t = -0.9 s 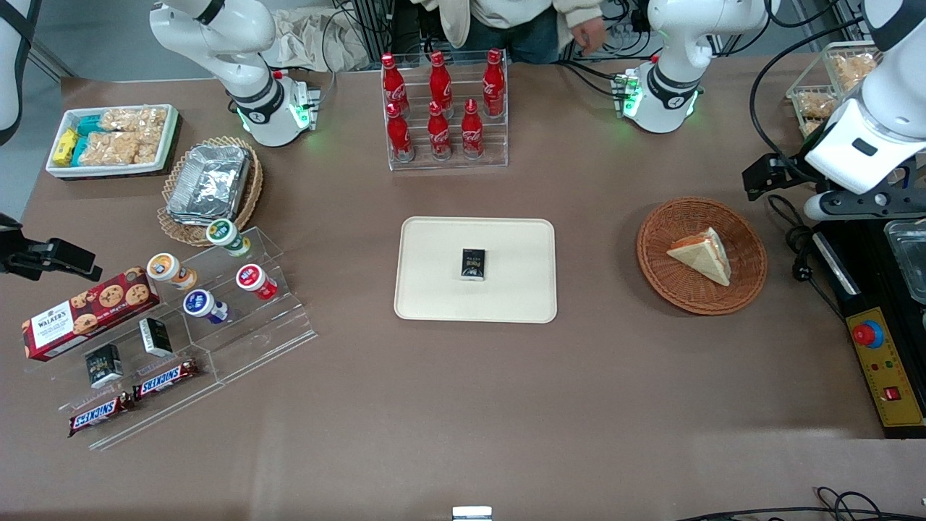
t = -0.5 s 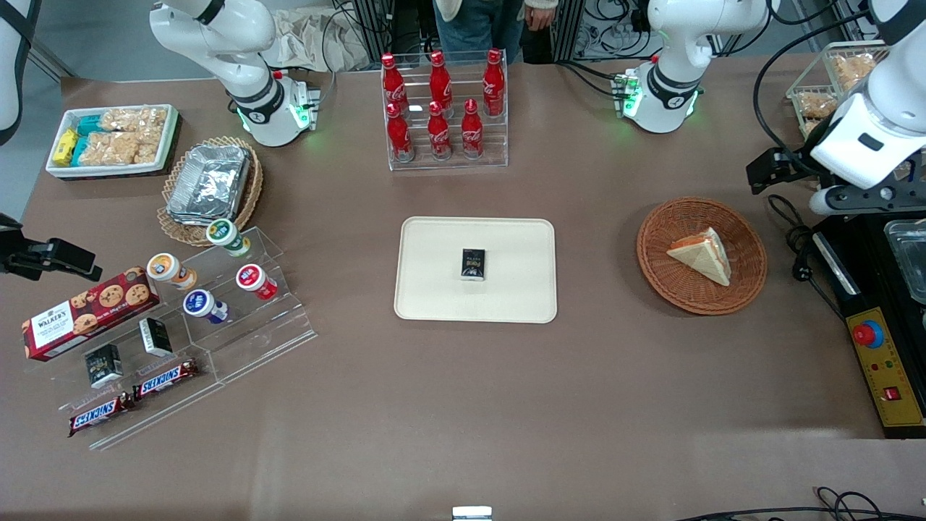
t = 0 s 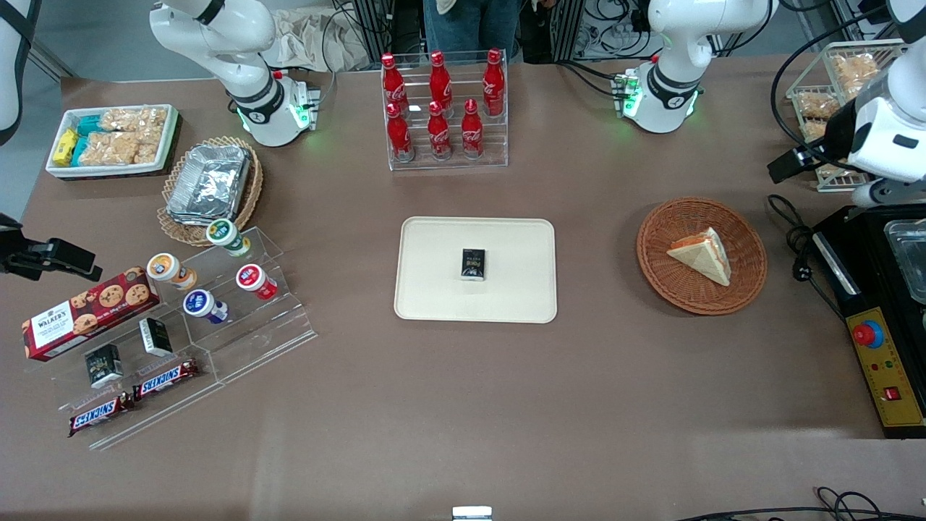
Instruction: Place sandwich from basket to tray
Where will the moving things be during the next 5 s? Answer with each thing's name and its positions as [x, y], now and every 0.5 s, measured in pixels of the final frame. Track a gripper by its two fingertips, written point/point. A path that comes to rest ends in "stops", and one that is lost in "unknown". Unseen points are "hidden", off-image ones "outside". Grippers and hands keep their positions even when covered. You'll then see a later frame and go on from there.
triangular wrapped sandwich: [703, 256] [703, 256] [703, 256] [703, 256] [703, 256] [703, 256] [703, 256] [712, 251] [731, 219] [676, 204] [605, 208]
gripper: [775, 178]/[829, 157] [769, 182]/[809, 149] [766, 206]/[798, 175] [736, 228]/[764, 198] [704, 251]/[727, 221] [695, 259]/[716, 230] [694, 260]/[706, 241] [701, 251]/[706, 244] [732, 200]/[738, 196] [692, 178]/[701, 176] [596, 181]/[604, 180]

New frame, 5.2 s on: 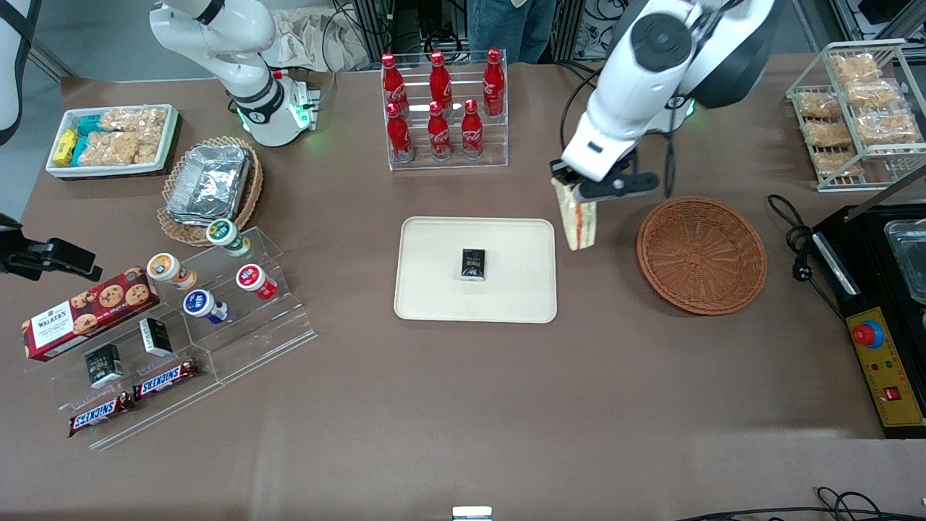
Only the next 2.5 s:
triangular wrapped sandwich: [576, 214] [559, 244] [549, 258] [544, 265] stops
gripper: [572, 189]/[579, 188] [554, 217]/[561, 216] [544, 236]/[550, 235] [540, 240]/[547, 240] [530, 243]/[556, 242] [533, 244]/[574, 239]

